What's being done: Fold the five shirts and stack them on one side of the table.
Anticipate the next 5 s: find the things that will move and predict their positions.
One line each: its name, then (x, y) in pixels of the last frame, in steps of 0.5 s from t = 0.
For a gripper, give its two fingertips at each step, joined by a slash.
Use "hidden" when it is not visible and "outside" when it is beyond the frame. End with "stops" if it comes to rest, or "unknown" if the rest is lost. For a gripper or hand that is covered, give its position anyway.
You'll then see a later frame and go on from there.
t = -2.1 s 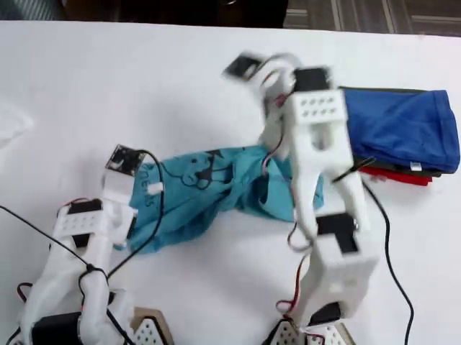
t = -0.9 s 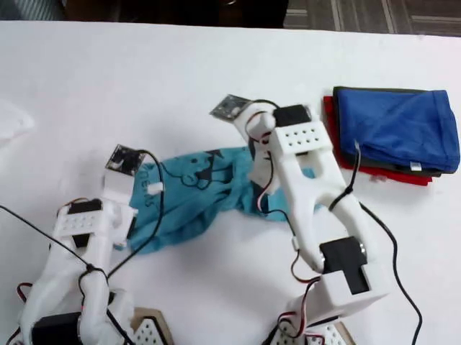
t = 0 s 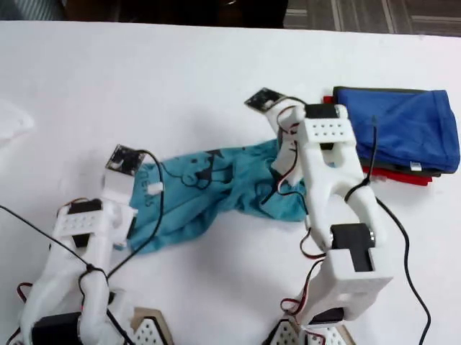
right gripper: (289, 186)/(295, 184) (292, 163)/(299, 161) (295, 140)/(303, 138) (279, 158)/(289, 156) (267, 173)/(279, 170) (267, 185)/(274, 182) (264, 177)/(272, 174) (236, 166)/(243, 163) (230, 153)/(239, 149) (238, 170)/(246, 167) (228, 166)/(236, 163)

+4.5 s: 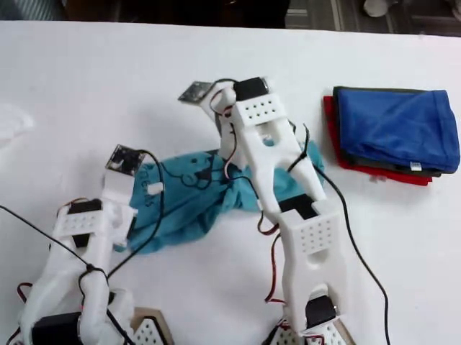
teal printed shirt: (215, 190) (215, 190) (216, 190) (216, 190) (216, 190) (216, 192) (216, 193) (214, 196) (213, 196) (213, 196) (206, 196)
left gripper: (125, 227)/(120, 224) (125, 227)/(120, 224) (125, 227)/(120, 224) (125, 227)/(119, 224) (124, 227)/(118, 224) (122, 227)/(116, 224) (120, 229)/(115, 226) (112, 225)/(106, 222) (111, 219)/(104, 218) (113, 213)/(104, 213) (110, 208)/(101, 207)
right gripper: (238, 170)/(246, 167) (228, 166)/(236, 163) (246, 157)/(253, 155) (269, 167)/(276, 165) (239, 169)/(247, 166) (223, 208)/(230, 204) (218, 208)/(225, 203) (216, 224)/(223, 220) (237, 206)/(244, 202) (263, 177)/(271, 174) (280, 171)/(288, 168)

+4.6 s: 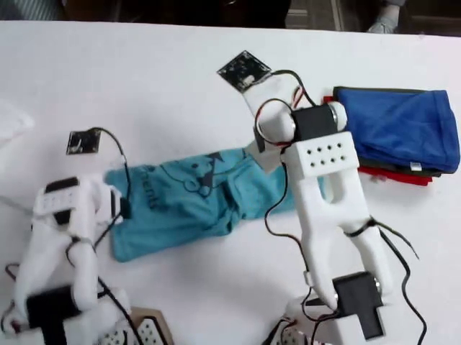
teal printed shirt: (212, 196) (205, 196) (197, 196) (191, 195) (187, 193) (184, 191) (205, 188) (213, 188) (213, 188) (212, 189) (212, 192)
left gripper: (113, 212)/(104, 212) (109, 207)/(101, 206) (104, 201)/(98, 200) (107, 193)/(101, 192) (120, 181)/(114, 180) (133, 170)/(127, 168) (210, 180)/(205, 176) (239, 183)/(234, 179) (236, 177)/(227, 170) (213, 154)/(203, 149) (204, 181)/(197, 177)
right gripper: (269, 172)/(277, 168) (283, 171)/(291, 167) (296, 170)/(305, 167) (309, 183)/(317, 181) (318, 218)/(326, 218) (328, 253)/(335, 254) (336, 257)/(343, 259) stops

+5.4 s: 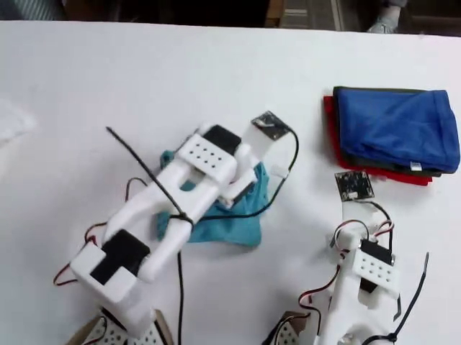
left gripper: (230, 201)/(223, 196) (227, 205)/(221, 199) (225, 208)/(219, 202) (235, 227)/(229, 221) (231, 230)/(225, 224) (231, 225)/(225, 220) (240, 198)/(234, 193) (249, 170)/(242, 166) (238, 143)/(230, 138) (215, 146)/(207, 142) (190, 157)/(182, 153)
right gripper: (336, 257)/(343, 259) (336, 257)/(343, 259) (336, 257)/(343, 259) (336, 257)/(343, 259) (336, 257)/(343, 259) (336, 257)/(343, 259) (336, 257)/(343, 259) (336, 257)/(343, 259) (336, 257)/(343, 259) (308, 231)/(315, 231) (272, 198)/(280, 196)

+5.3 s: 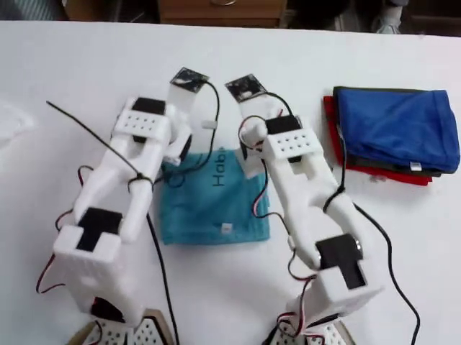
teal printed shirt: (214, 197) (214, 197) (213, 197) (214, 196) (214, 195) (214, 194) (214, 194) (215, 195) (219, 196) stops
left gripper: (175, 163)/(167, 160) (164, 164)/(156, 162) (153, 165)/(145, 163) (154, 189)/(146, 187) (163, 227)/(155, 223) (172, 237)/(164, 232) (164, 215)/(156, 211) (154, 192)/(146, 189) (160, 189)/(153, 186) (168, 182)/(161, 179) (174, 179)/(167, 176)
right gripper: (251, 178)/(259, 175) (251, 175)/(258, 172) (250, 172)/(257, 170) (249, 174)/(256, 171) (245, 169)/(253, 166) (244, 155)/(251, 153) (247, 165)/(254, 162) (250, 206)/(258, 203) (257, 233)/(265, 230) (269, 227)/(276, 223) (268, 223)/(275, 220)

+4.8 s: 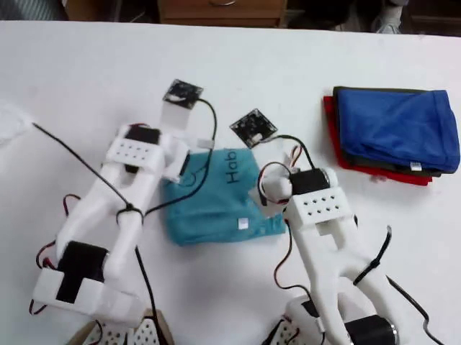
teal printed shirt: (223, 196) (219, 195) (218, 196) (218, 196) (218, 196) (218, 196) (218, 194) (234, 180) (250, 165) (342, 127) (375, 123)
left gripper: (176, 180)/(169, 177) (171, 178)/(164, 175) (164, 177)/(156, 175) (150, 168)/(142, 167) (112, 173)/(102, 173) (97, 189)/(88, 190) stops
right gripper: (269, 217)/(276, 213) (267, 232)/(274, 229) (263, 233)/(270, 229) (260, 204)/(268, 201) (251, 191)/(267, 188) (231, 187)/(255, 179) (231, 182)/(246, 178) (247, 165)/(258, 161) (264, 147)/(270, 145) (345, 127)/(352, 126) (385, 127)/(393, 126)

